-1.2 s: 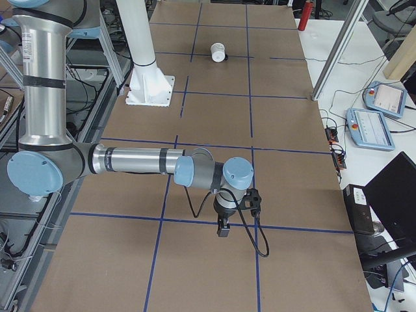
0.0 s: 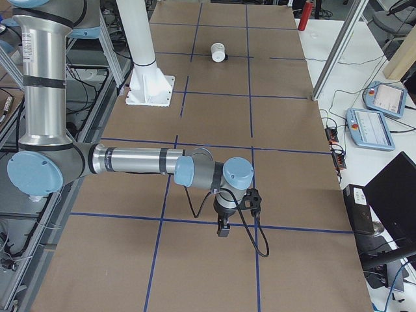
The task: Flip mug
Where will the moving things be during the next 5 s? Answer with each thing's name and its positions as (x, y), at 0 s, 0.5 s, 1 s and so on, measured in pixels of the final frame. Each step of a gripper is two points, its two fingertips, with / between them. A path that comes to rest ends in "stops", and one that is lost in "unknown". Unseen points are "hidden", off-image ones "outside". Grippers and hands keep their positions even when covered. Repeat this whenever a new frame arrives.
white mug: (218, 53) (218, 53) (218, 53) (218, 53) (218, 53) (218, 53) (218, 54) (218, 55) (225, 60) (233, 66) (240, 72)
right gripper: outside outside (224, 34)/(224, 32) (223, 37)/(224, 34) (223, 42)/(225, 38) (223, 45)/(225, 42) (222, 47)/(223, 44) (221, 49)/(221, 47) (228, 55)/(228, 53) (238, 63)/(238, 60) (246, 70)/(246, 67)

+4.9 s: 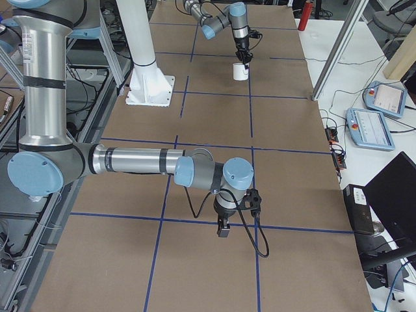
white mug: (240, 72) (234, 78) (230, 82) (227, 84) (224, 87) stops
right gripper: (246, 69)/(246, 66) (240, 77)/(240, 74) (236, 78)/(234, 75) (233, 76)/(229, 71) (230, 74)/(224, 67) outside outside outside outside outside outside

